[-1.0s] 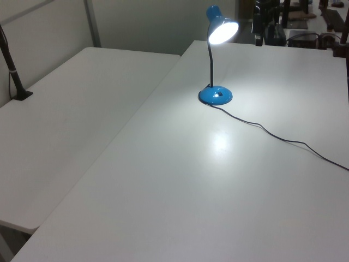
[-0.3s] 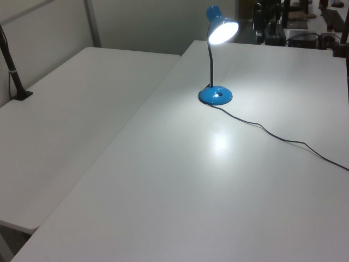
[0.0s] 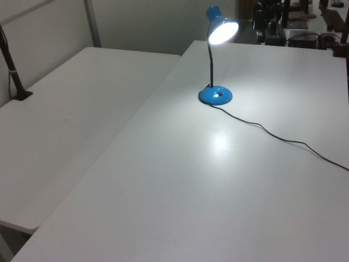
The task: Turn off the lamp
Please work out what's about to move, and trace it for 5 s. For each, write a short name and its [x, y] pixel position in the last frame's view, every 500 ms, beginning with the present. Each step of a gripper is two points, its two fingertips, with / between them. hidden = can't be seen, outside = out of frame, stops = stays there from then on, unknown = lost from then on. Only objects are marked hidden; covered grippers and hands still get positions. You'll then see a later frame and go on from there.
gripper: [272, 35]/[261, 42] [269, 43]/[265, 45] [251, 60]/[251, 60] [245, 85]/[245, 85] [238, 95]/[238, 95] [227, 91]/[227, 91] [222, 90]/[222, 90] [221, 93]/[220, 93] [222, 95]/[221, 95] [222, 96]/[222, 96] [225, 98]/[225, 98]

